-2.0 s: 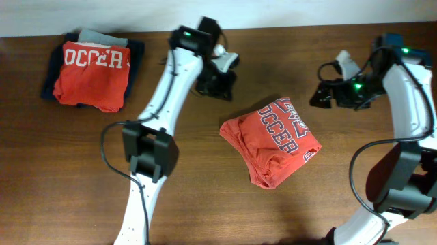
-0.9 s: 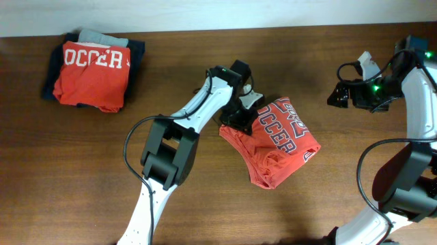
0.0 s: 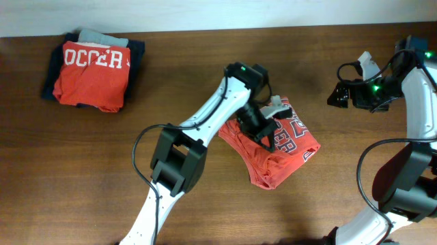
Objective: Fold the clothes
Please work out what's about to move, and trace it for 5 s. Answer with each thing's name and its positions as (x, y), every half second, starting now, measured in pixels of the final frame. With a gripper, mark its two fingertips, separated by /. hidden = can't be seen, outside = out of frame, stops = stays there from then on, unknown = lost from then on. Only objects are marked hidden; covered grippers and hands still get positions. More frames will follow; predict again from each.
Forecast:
robot's left gripper: (274, 150)/(274, 150) (273, 158)/(273, 158) (273, 169)/(273, 169) (291, 146)/(291, 146) (304, 153)/(304, 153) (304, 152)/(304, 152) (305, 117)/(305, 117) (307, 143)/(307, 143) (301, 117)/(301, 117) (285, 118)/(285, 118) (234, 87)/(258, 92)

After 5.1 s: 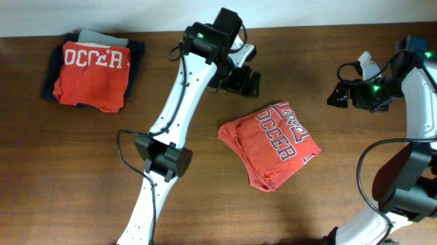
folded red soccer T-shirt: (272, 145) (272, 145) (272, 145) (272, 145) (270, 140) (257, 110) (237, 102) (193, 79) (145, 64) (110, 54) (94, 56)
robot's left gripper: (230, 90)/(258, 97) (221, 116)/(248, 128) (227, 119)/(254, 130) (228, 130)/(251, 140) (243, 137)/(245, 137) (232, 100)/(235, 101) (210, 89)/(212, 91) (163, 68)/(166, 69) (124, 59)/(127, 60) (80, 57)/(83, 57) (62, 66)/(65, 65)

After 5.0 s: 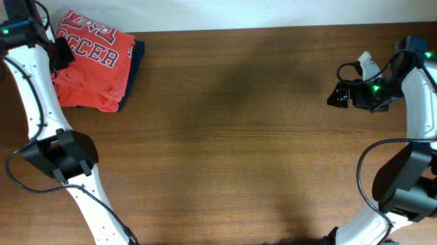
folded red soccer T-shirt: (94, 56) (94, 64) stops
robot's left gripper: (62, 66)/(65, 65) (60, 81)/(68, 76) (31, 79)/(61, 60) (69, 29)/(69, 29) (94, 51)/(94, 51) (87, 16)/(87, 15) (115, 7)/outside (131, 15)/outside stops
robot's right gripper: (328, 102)/(354, 104) (328, 102)/(354, 104) (328, 102)/(354, 104) (328, 102)/(354, 104) (328, 102)/(354, 105) (328, 102)/(354, 104) (328, 102)/(354, 104) (328, 102)/(354, 104) (328, 102)/(354, 104) (332, 91)/(365, 86) (312, 143)/(354, 108)

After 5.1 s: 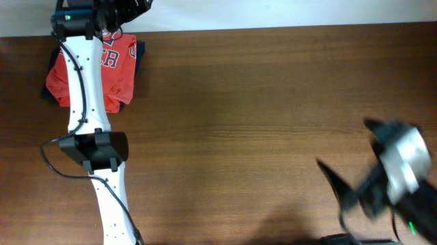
robot's left gripper: (129, 15)/outside (129, 15)/outside (129, 15)/outside (129, 15)/outside (129, 15)/outside (129, 15)/outside (129, 15)/outside (131, 28)/(155, 11) (90, 24)/(126, 5) (78, 132)/(118, 112) (100, 132)/(132, 117)
robot's right gripper: (320, 164)/(366, 126) (323, 207)/(372, 172) (289, 164)/(328, 136) (290, 155)/(328, 136) (287, 155)/(322, 140) (287, 157)/(321, 144) stops

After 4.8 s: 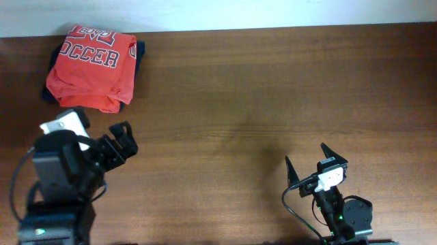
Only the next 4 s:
robot's left gripper: (94, 141)/(128, 124) (104, 136)/(135, 125) (108, 151)/(137, 141) (108, 161)/(140, 153) (108, 157)/(146, 156) stops

